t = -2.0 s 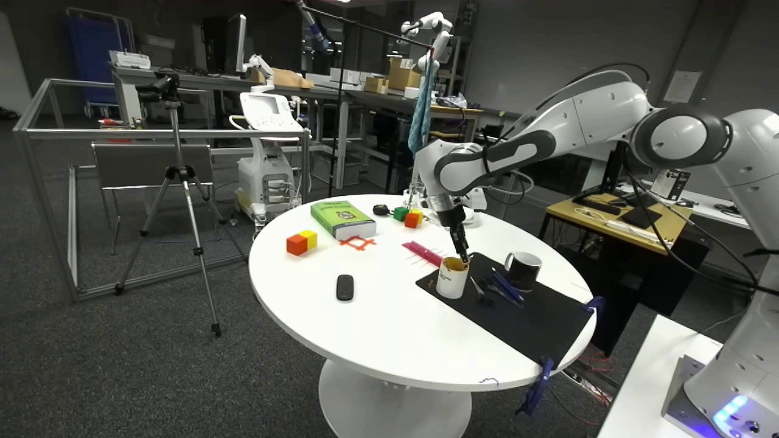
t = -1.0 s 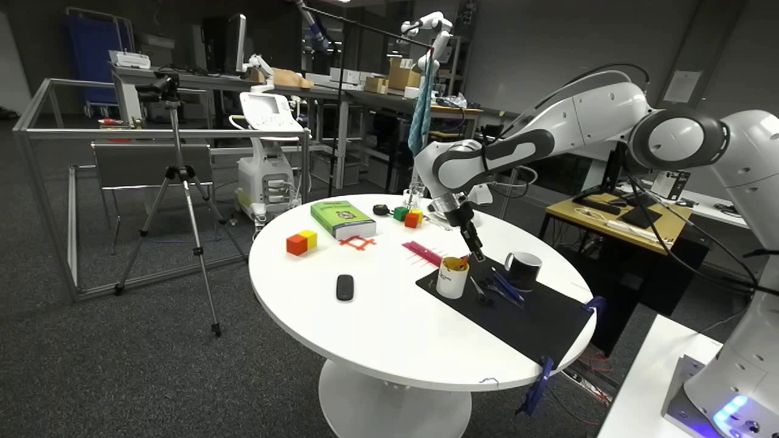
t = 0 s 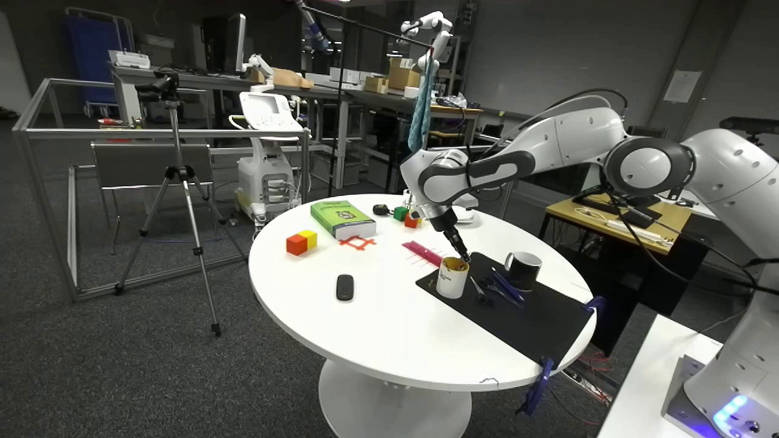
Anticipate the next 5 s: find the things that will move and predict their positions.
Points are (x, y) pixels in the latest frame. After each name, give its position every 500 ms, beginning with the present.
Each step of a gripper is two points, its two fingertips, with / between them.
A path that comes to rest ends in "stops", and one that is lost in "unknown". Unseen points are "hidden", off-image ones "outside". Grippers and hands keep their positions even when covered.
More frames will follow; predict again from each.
orange pen: (455, 274) (455, 274) (455, 274) (455, 274) (455, 274) (455, 274) (455, 273) (452, 272) (452, 271) (450, 268) (444, 257)
gripper: (459, 250)/(468, 262) (453, 248)/(463, 260) (456, 242)/(466, 255) (458, 241)/(468, 254) (458, 243)/(468, 257) (460, 248)/(468, 261) (464, 256)/(467, 261) (465, 256)/(467, 259) (464, 256)/(466, 259) (460, 254)/(462, 257) (457, 242)/(459, 245)

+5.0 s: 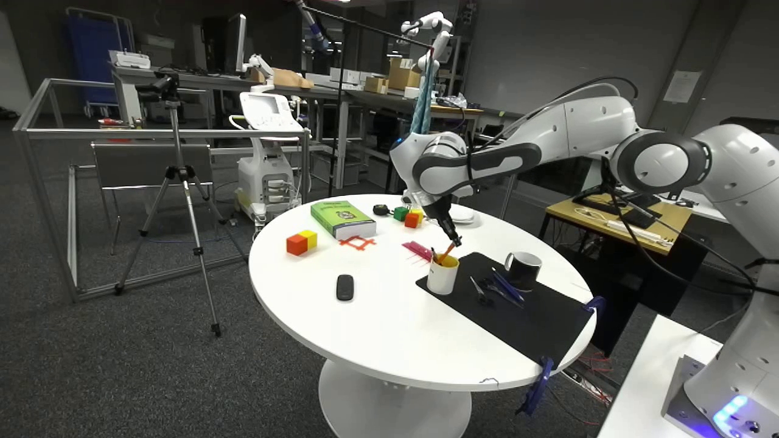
orange pen: (444, 257) (445, 236) (448, 222) (437, 222) (437, 223) (448, 227) (459, 232) (461, 231) (461, 229) (465, 239) (469, 250)
gripper: (457, 242)/(459, 245) (463, 223)/(464, 225) (465, 213)/(465, 215) (454, 218)/(453, 220) (454, 223)/(453, 225) (463, 227)/(461, 229) (475, 233)/(473, 235) (476, 240)/(474, 241) (476, 237)/(473, 238) (476, 239)/(473, 241) (480, 255)/(477, 257)

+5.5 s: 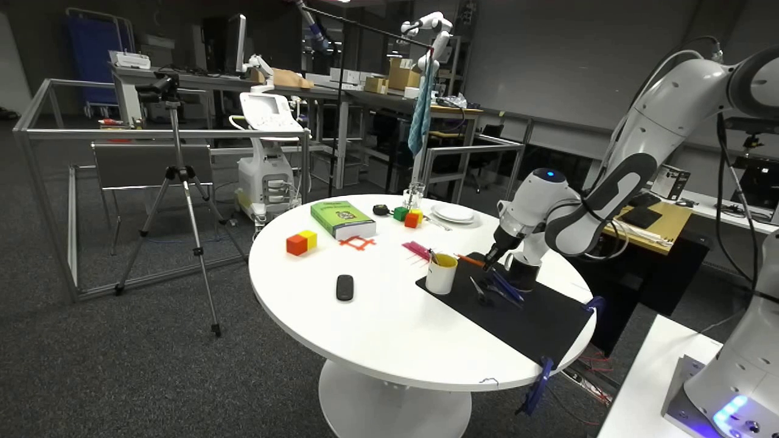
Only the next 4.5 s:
orange pen: (472, 260) (476, 264) (480, 277) (480, 280) stops
gripper: (486, 267)/(484, 270) (489, 271)/(487, 273) (495, 285)/(492, 288) (498, 281)/(488, 291) (500, 277)/(487, 293) (501, 277)/(494, 296) (500, 275)/(497, 293) (488, 250)/(484, 265) (482, 231)/(479, 245) unknown

